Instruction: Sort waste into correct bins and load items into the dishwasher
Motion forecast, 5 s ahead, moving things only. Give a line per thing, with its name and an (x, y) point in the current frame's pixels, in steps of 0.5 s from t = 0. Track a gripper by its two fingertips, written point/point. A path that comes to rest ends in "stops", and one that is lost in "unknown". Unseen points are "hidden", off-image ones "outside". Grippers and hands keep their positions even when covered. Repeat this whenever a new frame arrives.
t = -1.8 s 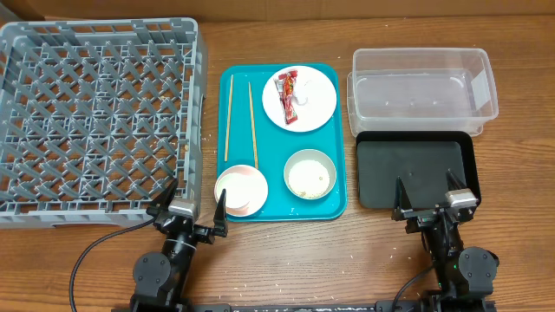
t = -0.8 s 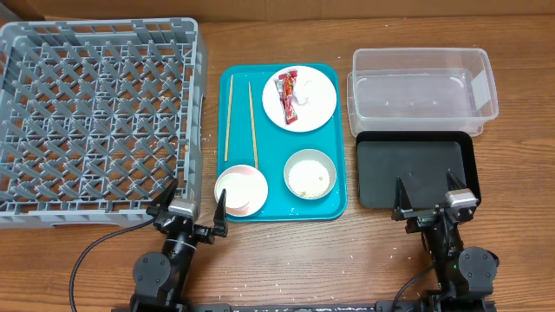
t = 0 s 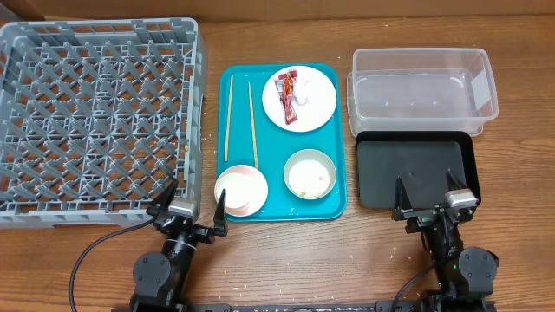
white cup: (237, 190) (237, 190) (237, 190) (237, 190) (238, 191) (255, 184) (296, 143) (305, 162) (305, 160) (302, 154) (300, 153)
robot's left gripper: (178, 181)/(223, 190) (184, 175)/(229, 191) (174, 149)/(225, 155) (141, 165)/(195, 153) (99, 207)/(156, 183) (100, 201)/(157, 177) (215, 134)/(254, 134) (268, 137)/(275, 157) (290, 157)/(289, 180) (286, 148)/(292, 168) (287, 140)/(293, 163)
robot's right gripper: (399, 178)/(447, 171) (380, 192)/(421, 170) (384, 139)/(421, 117) (276, 181)/(311, 172) (243, 195)/(262, 187) (262, 188)/(262, 188) (324, 133)/(324, 132) (314, 152)/(314, 152) (308, 145)/(308, 144) (306, 141)/(306, 141) (304, 142)/(304, 142)

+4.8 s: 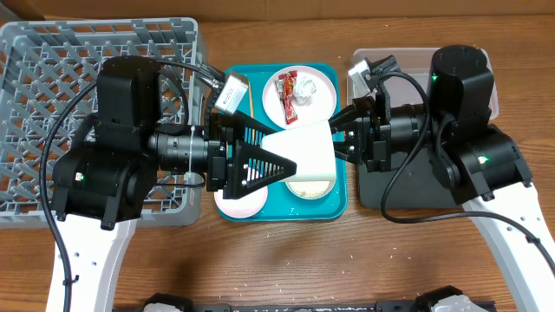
white cup: (300, 153) (300, 153) (221, 162) (98, 196) (108, 194) stops
red wrapper: (287, 95) (287, 95) (287, 95) (287, 95) (287, 95) (287, 95) (287, 95) (281, 95) (388, 42) hidden (367, 91)
robot's left gripper: (285, 140)/(294, 165) (288, 142)/(292, 161) (195, 169)/(221, 163) (85, 210)/(110, 189) (93, 205)/(129, 173) (115, 147)/(160, 127) (120, 147)/(167, 131) stops
robot's right gripper: (305, 142)/(305, 142) (306, 151)/(303, 133) (344, 124)/(348, 117) (355, 146)/(376, 150) (355, 148)/(379, 152) (308, 150)/(338, 142) (281, 117)/(303, 113) (285, 113)/(285, 113) (384, 74)/(384, 74) (313, 82)/(338, 79) (305, 93)/(315, 91)

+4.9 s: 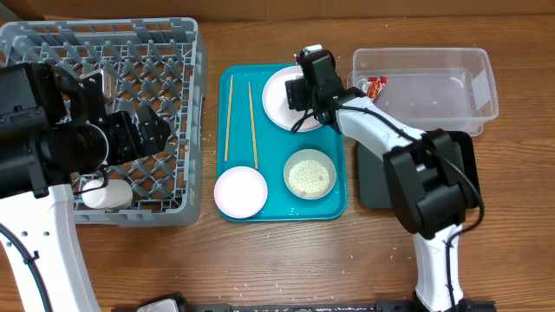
crumpled white tissue: hidden (360, 40) (389, 105) (395, 111) stops
grey bowl: (310, 174) (310, 174) (310, 174) (310, 174) (314, 174) (319, 170) (350, 163) (382, 155) (397, 146) (398, 147) (391, 158)
white rice: (309, 178) (309, 178) (309, 178) (309, 178) (314, 178) (318, 174) (352, 175) (388, 175) (410, 176) stops
robot's right gripper: (294, 87)/(322, 81) (326, 69)/(327, 69) (366, 96)/(397, 100) (295, 170)/(315, 164) (288, 177)/(297, 175) (299, 175)/(299, 175) (318, 162)/(318, 162) (379, 142)/(379, 142) (407, 131)/(407, 131) (405, 133)/(404, 133) (401, 142)/(401, 142)

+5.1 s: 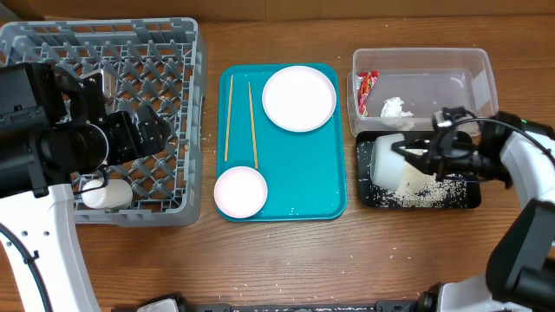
grey bowl: (388, 161) hidden hidden (310, 167) stops
wooden chopstick: (253, 126) (253, 126) (253, 126) (253, 126) (253, 126) (253, 126) (253, 126) (253, 126) (253, 126) (244, 120) (203, 101)
robot's left gripper: (122, 144)/(168, 128) (122, 144)/(168, 128) (122, 144)/(168, 128) (122, 144)/(168, 128) (122, 145)/(168, 129) (122, 144)/(168, 128) (122, 144)/(168, 128) (132, 131)/(174, 113) (237, 125)/(267, 120) (254, 144)/(255, 144) (178, 100)/(178, 100)
robot's right gripper: (391, 149)/(391, 149) (294, 174)/(295, 174) (285, 183)/(308, 172) (292, 143)/(340, 122) (423, 124)/(482, 124) (429, 170)/(477, 178) (424, 171)/(470, 178) stops

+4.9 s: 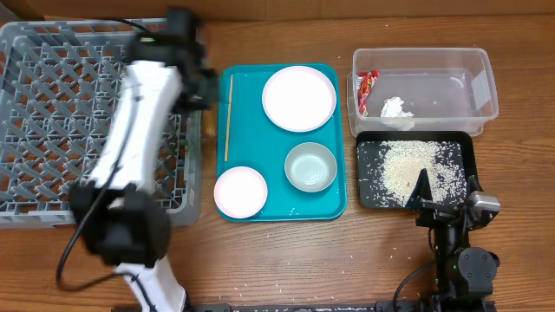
grey bowl: (310, 167) (310, 167) (310, 167) (310, 167) (310, 167) (310, 167) (310, 167) (310, 167) (311, 172) (264, 153) (144, 97)
wooden chopstick: (208, 97) (182, 114) hidden hidden hidden hidden hidden hidden hidden hidden hidden
robot's left gripper: (205, 105)/(205, 105) (169, 121)/(185, 120) (217, 100)/(239, 101) (230, 134)/(239, 134) (223, 107)/(223, 107) (166, 114)/(176, 113) (177, 93)/(187, 93) (263, 141)/(308, 149) (280, 167)/(297, 168) (243, 141)/(244, 141) (116, 105)/(116, 105)

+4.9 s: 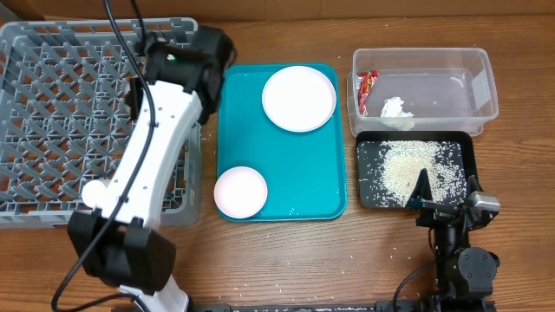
grey bowl: (146, 97) (137, 97) hidden hidden hidden (172, 114) hidden hidden (172, 114) stops
small pink bowl: (241, 192) (241, 192) (241, 192) (241, 192) (241, 192) (241, 192) (214, 177) (166, 157) (118, 153) (122, 152) (138, 151)
robot's left gripper: (129, 102)/(129, 102) (122, 104)/(122, 104) (118, 100)/(118, 100) (162, 107)/(169, 110) (219, 125)/(237, 125) (214, 185)/(234, 183) (224, 195)/(224, 195) (122, 155)/(122, 155) (108, 161)/(109, 161) (111, 160)/(111, 160) (122, 168)/(130, 168)

